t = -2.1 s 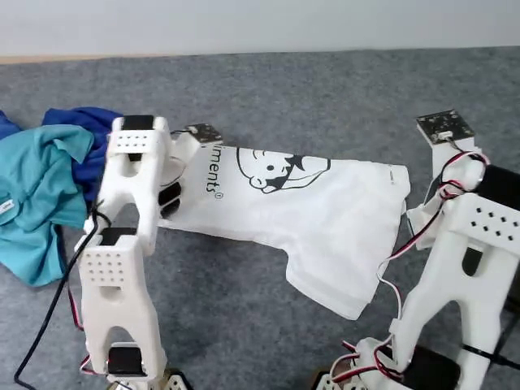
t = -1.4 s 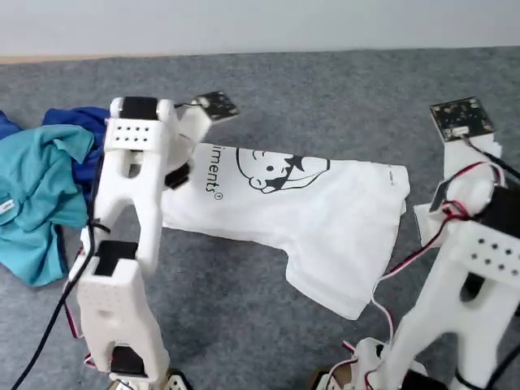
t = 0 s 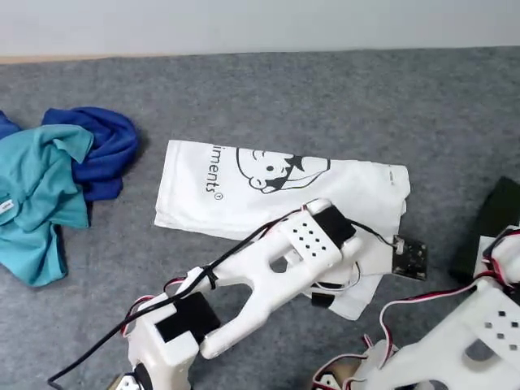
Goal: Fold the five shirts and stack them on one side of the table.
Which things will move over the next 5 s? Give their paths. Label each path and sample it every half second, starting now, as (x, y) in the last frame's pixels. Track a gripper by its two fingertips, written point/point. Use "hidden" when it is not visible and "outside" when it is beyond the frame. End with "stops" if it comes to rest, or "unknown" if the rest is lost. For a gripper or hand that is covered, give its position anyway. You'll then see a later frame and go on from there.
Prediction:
white printed t-shirt: (296, 212) (296, 212) (295, 211) (295, 210) (292, 206) (287, 199) stops
left gripper: (323, 305)/(321, 284) (325, 306)/(326, 283) (331, 299)/(332, 280) (339, 288)/(338, 275) (348, 267)/(346, 259) (342, 234)/(339, 227) (332, 217)/(329, 209) (325, 207)/(321, 199) (316, 201)/(310, 192) (309, 198)/(302, 189) (301, 203)/(294, 194)

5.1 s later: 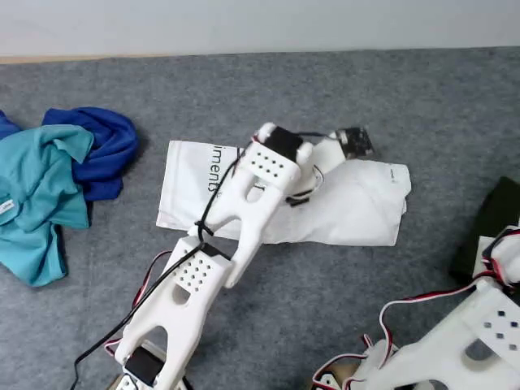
white printed t-shirt: (284, 197) (284, 197) (284, 197) (284, 197) (284, 197) (284, 197) (284, 197) (284, 197) (284, 197) (284, 197) (270, 195)
left gripper: (300, 204)/(292, 195) (316, 206)/(308, 197) (316, 219)/(309, 210) (316, 216)/(309, 207) (306, 218)/(298, 208) (300, 214)/(292, 204) (285, 202)/(278, 193) (175, 165)/(162, 162) (180, 179)/(160, 174) (186, 193)/(159, 187) (168, 183)/(148, 179)

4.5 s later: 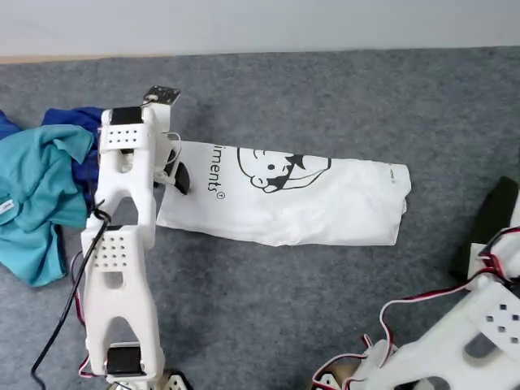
white printed t-shirt: (284, 197) (270, 195) (256, 192) (242, 189) (269, 192) (285, 193) (293, 194) (296, 196) (296, 197) stops
left gripper: (186, 193)/(159, 187) (168, 183)/(148, 179) (151, 173)/(136, 171) (133, 163)/(124, 163) (219, 165)/(211, 162) (284, 175)/(276, 170) (317, 187)/(310, 181) (335, 198)/(328, 192) (344, 209)/(334, 196) (310, 172)/(295, 163) (224, 144)/(208, 140)
right gripper: (478, 270)/(486, 277) (478, 270)/(486, 277) (478, 270)/(486, 277) (478, 270)/(486, 277) (478, 270)/(486, 277) (478, 270)/(486, 277) (476, 271)/(484, 279) (473, 274)/(481, 281) (471, 275)/(479, 282) (470, 275)/(479, 282) (403, 234)/(414, 237)

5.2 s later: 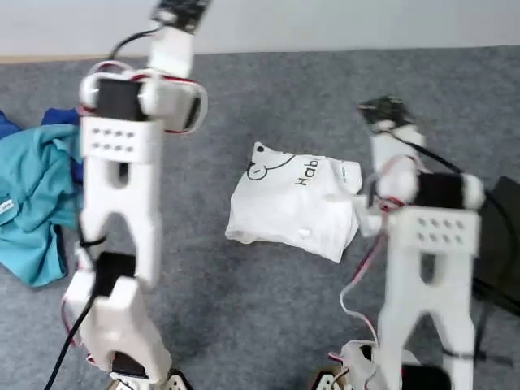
left gripper: (179, 133)/(162, 132) (116, 153)/(100, 155) (106, 154)/(89, 157) (106, 154)/(89, 157) (106, 154)/(89, 157) (107, 154)/(90, 157) (123, 154)/(107, 155) (150, 149)/(134, 148) (160, 144)/(144, 141) (162, 144)/(145, 141) (156, 143)/(140, 141)
right gripper: (364, 210)/(376, 210) (315, 195)/(327, 192) (303, 189)/(314, 185) (280, 180)/(291, 176) (258, 172)/(268, 167) (251, 173)/(261, 169) (297, 167)/(307, 164) (333, 181)/(345, 181) (354, 184)/(366, 185) (351, 167)/(362, 167) (339, 161)/(350, 162)

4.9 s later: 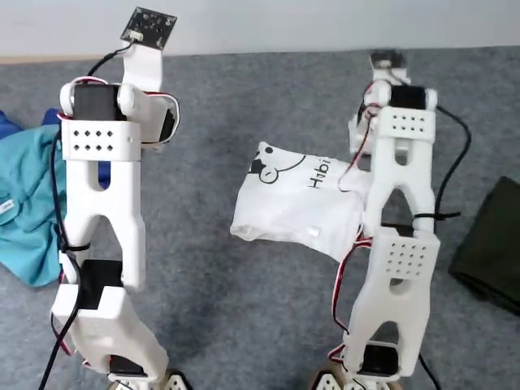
left gripper: (162, 144)/(145, 141) (141, 141)/(125, 141) (126, 141)/(109, 143) stops
right gripper: (361, 161)/(371, 163) (281, 163)/(291, 160) (254, 164)/(264, 160) (274, 156)/(284, 152) (262, 202)/(272, 196) (253, 228)/(264, 221) (249, 227)/(260, 220) (254, 203)/(264, 197) (279, 189)/(289, 185) (309, 179)/(319, 177) (330, 173)/(342, 172)

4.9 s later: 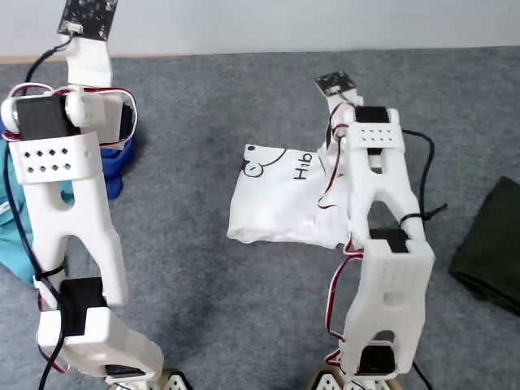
white printed t-shirt: (294, 198) (294, 198) (294, 198) (294, 198) (294, 198) (297, 198) (298, 198) (313, 194) (344, 183) (359, 177) (359, 178)
right gripper: (332, 171)/(343, 171) (322, 183)/(339, 179) (312, 195)/(336, 188) (314, 195)/(345, 188) (315, 202)/(353, 195) (318, 209)/(357, 202) (324, 212)/(347, 210) (348, 200)/(359, 201) (379, 185)/(389, 187) (380, 177)/(402, 181) (365, 171)/(403, 177)

